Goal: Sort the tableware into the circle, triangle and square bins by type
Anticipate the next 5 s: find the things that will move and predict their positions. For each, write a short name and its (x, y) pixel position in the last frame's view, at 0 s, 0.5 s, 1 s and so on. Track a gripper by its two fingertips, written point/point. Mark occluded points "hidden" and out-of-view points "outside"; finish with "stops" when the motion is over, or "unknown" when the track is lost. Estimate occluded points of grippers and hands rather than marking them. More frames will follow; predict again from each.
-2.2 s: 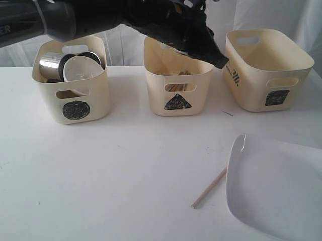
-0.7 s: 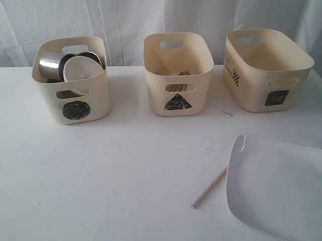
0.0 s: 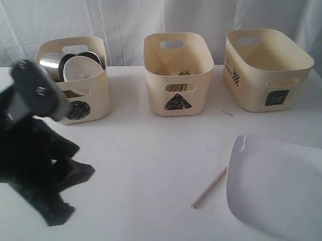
wooden chopstick: (220, 175) (220, 175) (220, 175) (220, 175) (220, 175) (220, 175) (220, 174) (216, 160) (221, 102) (222, 40) (199, 31)
white square plate: (282, 187) (282, 187) (282, 187) (282, 187) (282, 187) (282, 187) (286, 191) (293, 197) stops
robot's left gripper: (81, 135)/(101, 155) (144, 131)/(164, 145) (179, 141)/(197, 155) (191, 163)/(208, 178) (204, 168)/(221, 184) (203, 171)/(219, 187) (208, 177)/(213, 181) (195, 166)/(200, 170) (198, 118)/(203, 121) (225, 22)/(231, 23) (185, 34)/(190, 36)

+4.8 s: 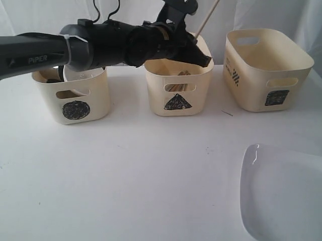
wooden chopstick: (201, 29) (195, 35) (180, 83) stops
robot's left gripper: (196, 28)/(201, 29) (184, 45)/(190, 47) (175, 51)/(190, 55) (171, 43)/(187, 46) (164, 68)/(181, 72) (125, 71)/(144, 75) (37, 90)/(57, 97) outside outside outside outside

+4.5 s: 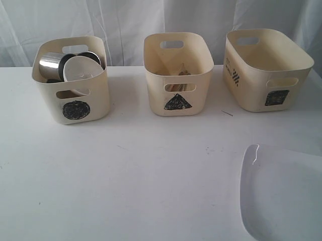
robot's left gripper: outside outside outside outside/(7, 183) outside outside outside outside outside stops

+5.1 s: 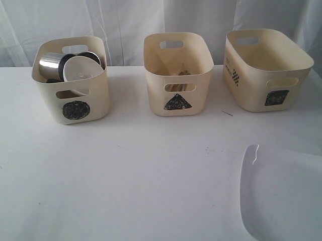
white square plate: (293, 197) (293, 197) (293, 197) (293, 197) (293, 197) (293, 197) (293, 197) (290, 194) (287, 189) (284, 180) (280, 154)
robot's right gripper: outside (316, 78)/(320, 76) outside outside (273, 228)/(287, 203) outside/(267, 227) outside/(253, 226) outside/(260, 211) (253, 238)/(256, 230) (248, 203)/(250, 201) (250, 160)/(253, 158)

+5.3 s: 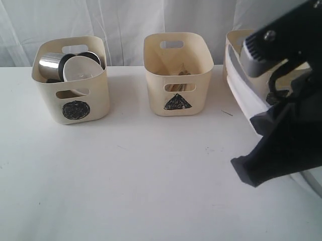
white square plate: (277, 123) (267, 63) (288, 34) (292, 24) (279, 20) (272, 26) (261, 33) (260, 45) (251, 54) (247, 59) (247, 59)
robot's right gripper: (253, 125)/(256, 123) (253, 62)/(256, 60) (274, 6)/(277, 4) (257, 8)/(259, 7) outside (240, 6)/(242, 5) (230, 16)/(232, 15) (233, 24)/(235, 23) (228, 19)/(235, 14) (245, 7)/(254, 4) (318, 51)/(318, 51)

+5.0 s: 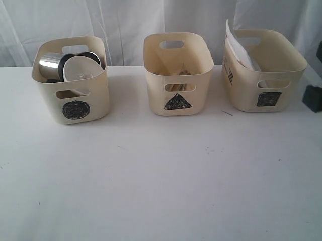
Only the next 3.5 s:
robot's right gripper: (318, 51)/(318, 51) outside outside outside outside stops

